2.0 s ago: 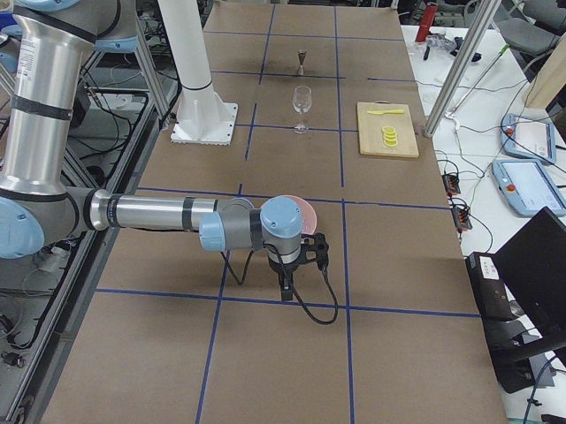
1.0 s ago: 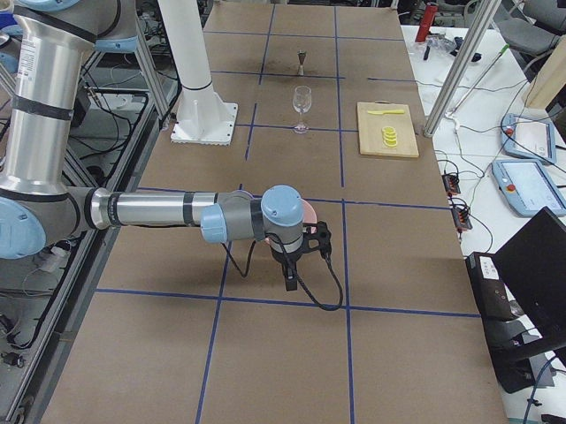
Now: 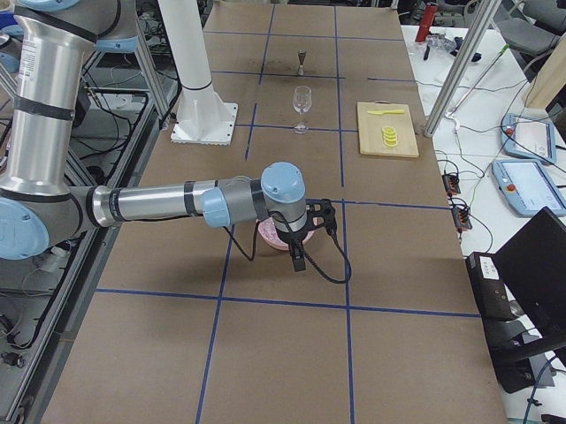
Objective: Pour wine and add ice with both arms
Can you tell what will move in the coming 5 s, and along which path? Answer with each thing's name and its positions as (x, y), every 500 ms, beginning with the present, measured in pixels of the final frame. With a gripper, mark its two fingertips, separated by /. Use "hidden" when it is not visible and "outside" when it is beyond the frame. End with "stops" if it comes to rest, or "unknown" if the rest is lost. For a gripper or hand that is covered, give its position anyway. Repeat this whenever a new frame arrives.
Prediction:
robot's left gripper: outside outside/(324, 3) (326, 18)/(318, 24) (318, 30)/(312, 38) (305, 44)/(300, 52) (302, 56)/(297, 65) (301, 61)/(297, 70) (302, 66)/(300, 70) stops

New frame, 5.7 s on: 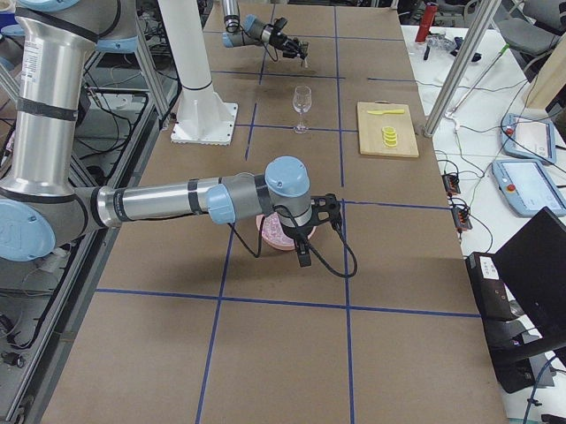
steel jigger: (304, 55) (312, 61) (316, 67) (316, 71) (313, 73) (309, 73) (307, 73) (307, 71) (308, 67) (309, 62) (311, 56)
robot's left gripper: (305, 59)/(304, 61) (315, 66)/(313, 68) (319, 73)/(317, 76) (320, 76)/(317, 80) (317, 76)/(315, 80) (312, 75)/(310, 79) (310, 74)/(309, 79) (311, 72)/(309, 76) (311, 70)/(310, 73) (312, 66)/(310, 70) (312, 57)/(311, 62)

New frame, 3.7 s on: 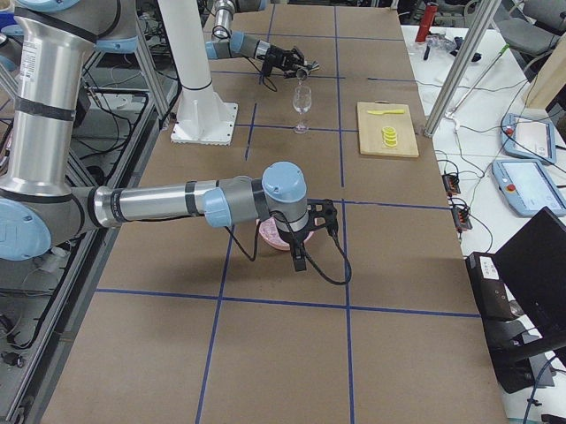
steel jigger: (307, 71) (308, 65) (310, 60) (311, 54) (311, 55) (311, 56) (310, 57) (308, 56) (307, 57) stops
robot's left gripper: (311, 71)/(309, 75) (312, 69)/(310, 72) (312, 62)/(310, 66) (312, 56)/(311, 61) (312, 56)/(310, 61) (313, 61)/(311, 66) (312, 62)/(310, 65) (309, 59)/(308, 61) (307, 63)/(306, 65) stops

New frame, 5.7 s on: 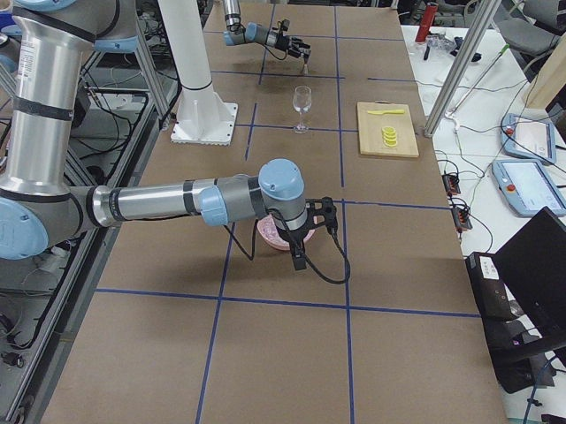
robot's left gripper: (308, 53)/(306, 61) (311, 41)/(309, 48) (322, 34)/(318, 44) (337, 20)/(330, 32) outside/(336, 12) outside/(318, 8) outside stops
robot's right gripper: (297, 236)/(302, 265) (297, 235)/(302, 265) (297, 235)/(302, 265) (297, 235)/(301, 265) (295, 236)/(300, 266) (296, 236)/(300, 265) (300, 219)/(303, 247) (302, 195)/(303, 220) (296, 200)/(295, 220) (291, 210)/(291, 225) (287, 217)/(288, 228)

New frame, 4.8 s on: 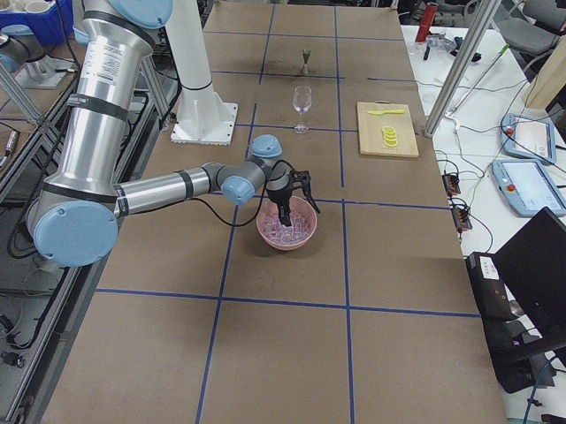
clear ice cube: (287, 225) (288, 220) (290, 216) (297, 189) (306, 144) (304, 116) (302, 90) (301, 91) (301, 94) hidden hidden
robot's right gripper: (288, 214)/(289, 226) (287, 219)/(287, 229) (289, 218)/(289, 222) (298, 179)/(299, 184) (309, 124)/(309, 128) (305, 94)/(306, 97) (301, 87)/(302, 91) (302, 87)/(302, 90) (301, 82)/(301, 95) (308, 93)/(308, 108) (328, 129)/(335, 146)

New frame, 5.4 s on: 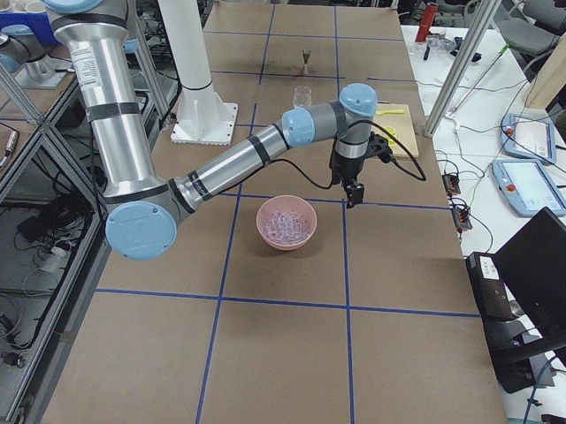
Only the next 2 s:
robot's right gripper: (336, 183)/(349, 205) (316, 252)/(327, 282) (294, 273)/(299, 305) stops

